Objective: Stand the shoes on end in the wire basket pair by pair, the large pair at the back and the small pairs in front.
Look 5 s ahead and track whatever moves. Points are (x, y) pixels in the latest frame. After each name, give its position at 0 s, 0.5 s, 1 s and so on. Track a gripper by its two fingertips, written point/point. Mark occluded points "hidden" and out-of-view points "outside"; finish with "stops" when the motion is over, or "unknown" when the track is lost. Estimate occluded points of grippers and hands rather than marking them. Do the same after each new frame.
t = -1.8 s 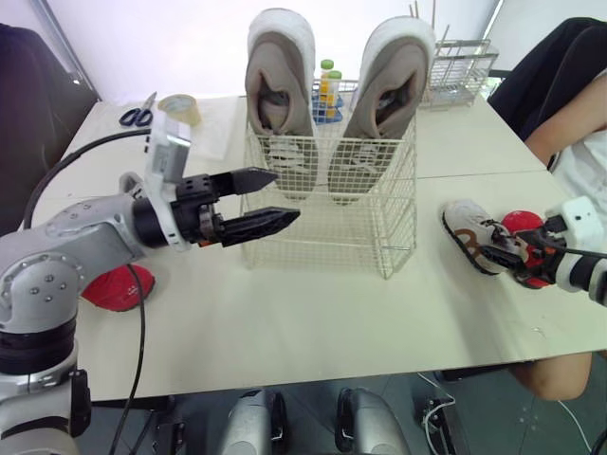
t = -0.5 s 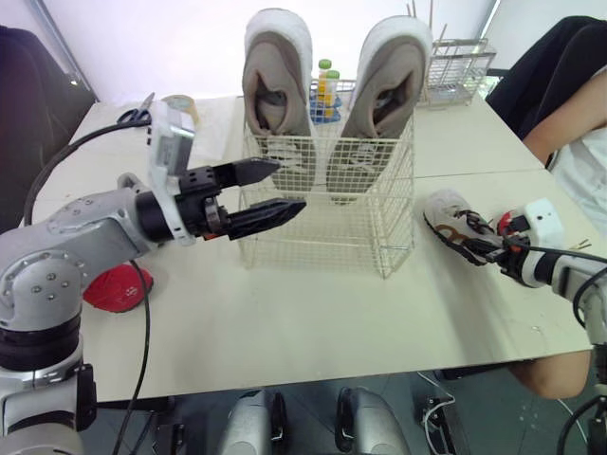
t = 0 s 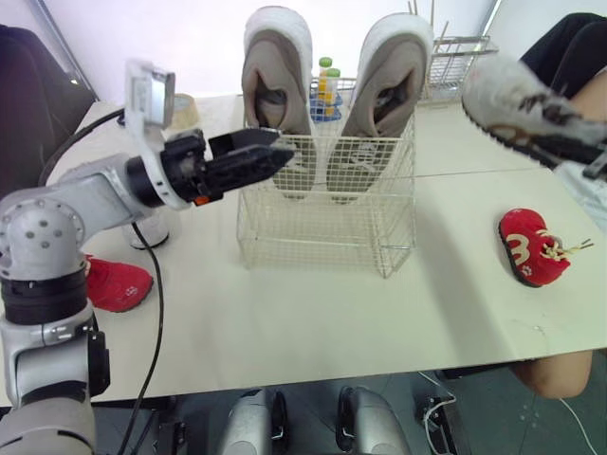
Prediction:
small white sneaker: (533, 110) (406, 87) (375, 117) (343, 146) (322, 126) (319, 58) (318, 43) (327, 52) (345, 64) (347, 65) (366, 72)
left gripper: (281, 135)/(295, 152) (272, 126)/(281, 127) (271, 140)/(281, 139) (271, 153)/(281, 151) (265, 137)/(275, 128) (262, 85)/(268, 66) (270, 67)/(276, 46) (278, 79)/(286, 60) (290, 91)/(302, 73) (287, 93)/(299, 76) (266, 100)/(278, 83)
right gripper: (549, 123)/(529, 139) (438, 118)/(424, 136) (413, 121)/(398, 159) (387, 123)/(371, 182) (420, 78)/(412, 127) (460, 15)/(454, 35) (395, 14)/(379, 52) (365, 1)/(360, 53) (352, 3)/(358, 63) (349, 6)/(360, 59) (360, 25)/(366, 66)

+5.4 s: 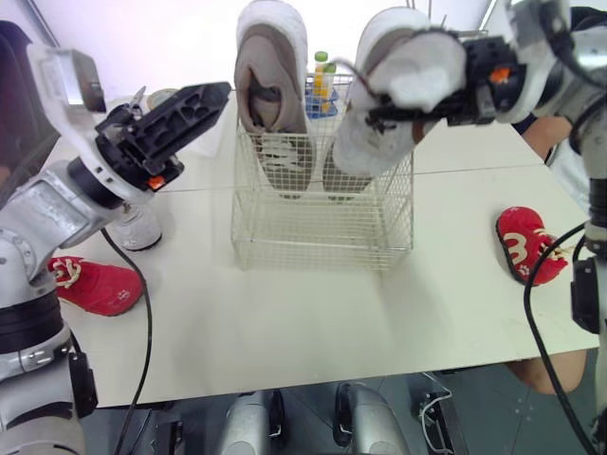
small white sneaker: (395, 103) (378, 144) (366, 169) (364, 176) stops
small white sneaker: (134, 212) (131, 213) (130, 213) (130, 213) (130, 213) (131, 213) (131, 212) (128, 212) (126, 211) (110, 212) (114, 112)
left gripper: (222, 100)/(230, 84) (232, 98)/(240, 84) (241, 98)/(248, 85) (254, 101)/(262, 89) (233, 96)/(242, 83) (162, 83)/(171, 66) (128, 104)/(137, 91) (119, 147)/(127, 145) (110, 191)/(118, 199) (101, 200)/(114, 207) (88, 91)/(109, 106)
right gripper: (387, 90)/(369, 115) (370, 106)/(371, 153) (353, 136)/(364, 180) (355, 134)/(363, 190) (370, 109)/(373, 178) (382, 83)/(389, 142) (379, 86)/(387, 146) (365, 109)/(374, 175) (352, 131)/(360, 205) (355, 131)/(361, 202) (367, 100)/(363, 165)

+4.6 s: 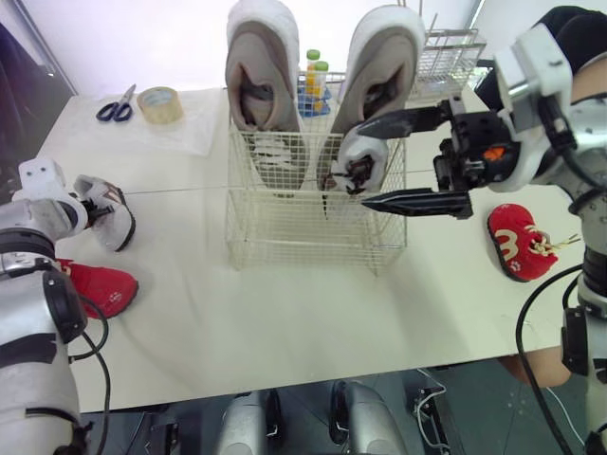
small white sneaker: (358, 173) (361, 173) (364, 173) (367, 174) (370, 174) (367, 175) (362, 177) (355, 179) (354, 181) (360, 181) (362, 180)
small white sneaker: (107, 212) (116, 87) (171, 86) (226, 85) (256, 101) (269, 126) (275, 153) (275, 174) (274, 177) (281, 173) (282, 177)
small red sneaker: (521, 243) (523, 245) (526, 247) (530, 249) (532, 249) (530, 248) (527, 247) (522, 244) (521, 243) (526, 245) (528, 245)
small red sneaker: (80, 289) (82, 287) (85, 284) (88, 280) (91, 279) (93, 281) (94, 285) (91, 290) (87, 292) (91, 288) (92, 287)
left gripper: (100, 202)/(114, 209) (85, 64)/(107, 81) (136, 60)/(156, 69) (187, 57)/(205, 56) (218, 80)/(235, 80) (235, 107)/(251, 113) (247, 134)/(261, 145) (243, 151)/(270, 167) (230, 144)/(277, 164) (226, 132)/(265, 154) (201, 131)/(231, 152)
right gripper: (356, 131)/(361, 202) (370, 93)/(363, 155) (367, 94)/(362, 155) (365, 95)/(360, 155) (368, 95)/(361, 157) (369, 96)/(362, 159) (366, 98)/(360, 161) (365, 100)/(359, 163) (362, 103)/(356, 167) (370, 103)/(363, 165) (403, 97)/(391, 151)

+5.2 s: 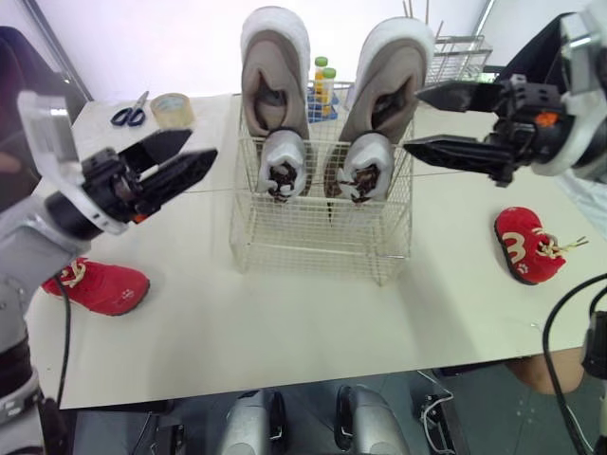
small red sneaker: (528, 246) (528, 246) (529, 246) (530, 246) (521, 239) (570, 152) (444, 27) (324, 105) (312, 99) (294, 63) (293, 38)
left gripper: (192, 131)/(217, 151) (242, 151)/(256, 176) (283, 168)/(288, 197) (283, 171)/(292, 198) (283, 172)/(295, 197) (268, 144)/(278, 153) (239, 87)/(249, 87) (240, 103)/(251, 100) (241, 112)/(252, 108) (237, 99)/(245, 85) (248, 78)/(255, 60)
right gripper: (415, 94)/(402, 145) (490, 172)/(470, 194) (550, 236)/(522, 237) (551, 247)/(515, 258) (545, 244)/(521, 257) (594, 170)/(581, 185) (493, 40)/(478, 49) (392, 74)/(377, 112) (405, 61)/(399, 116) (458, 5)/(473, 44) (413, 2)/(411, 19)

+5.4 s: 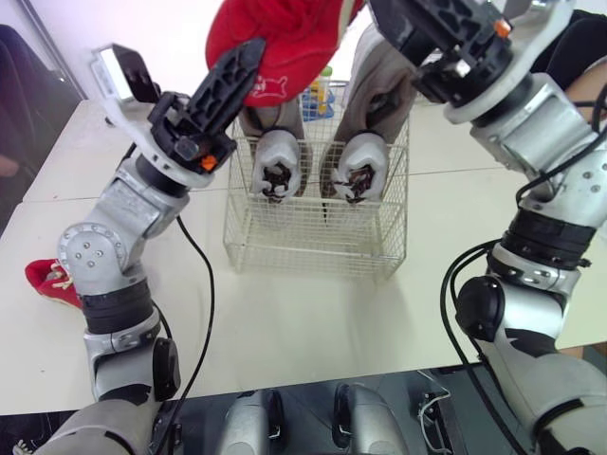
small red sneaker: (292, 19) (296, 26) (294, 35) (322, 50) (351, 122) (380, 194) (373, 214) (364, 227) (356, 225) (349, 223) (349, 223)
left gripper: (256, 62)/(263, 40) (258, 75)/(264, 54) (258, 85)/(265, 64) (277, 99)/(288, 81) (248, 117)/(258, 103) (219, 136)/(229, 126) (232, 142)/(241, 132) (247, 151)/(256, 143) (222, 139)/(232, 131) (203, 130)/(212, 121) outside
right gripper: (377, 0)/(360, 0) (358, 0)/(349, 16) (338, 0)/(338, 28) (334, 4)/(341, 34) (358, 82)/(360, 118) (381, 161)/(379, 202) (367, 182)/(370, 223) (360, 200)/(362, 250) (383, 136)/(389, 197) (387, 93)/(401, 160) (322, 122)/(359, 183)

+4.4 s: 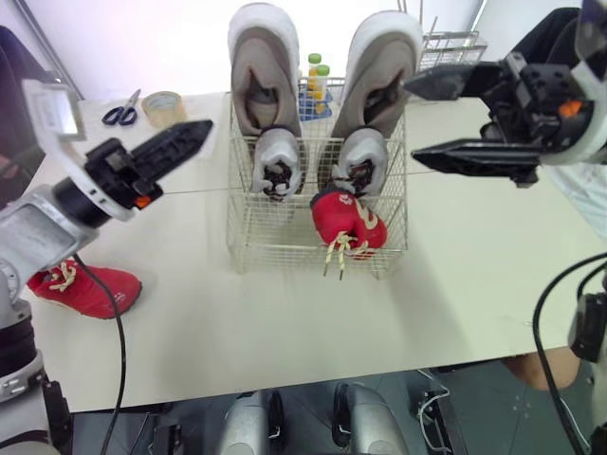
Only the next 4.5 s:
small white sneaker: (276, 176) (276, 176) (276, 176) (275, 176) (273, 176) (273, 176) (280, 176) (287, 176) stops
small red sneaker: (83, 289) (81, 290) (81, 290) (78, 286) (74, 282) (94, 259) (204, 161) (258, 142) (269, 173) (269, 180)
left gripper: (203, 130)/(212, 121) outside outside outside outside (71, 242)/(90, 237) (177, 112)/(195, 116) (230, 86)/(248, 98) (246, 122)/(262, 143) (252, 129)/(257, 165)
right gripper: (401, 85)/(411, 155) (328, 123)/(364, 184) (299, 119)/(339, 180) (319, 116)/(350, 178) (339, 113)/(362, 176) (360, 111)/(374, 175) (387, 117)/(387, 175) (394, 122)/(389, 177) (387, 126)/(382, 180) (388, 126)/(382, 181)

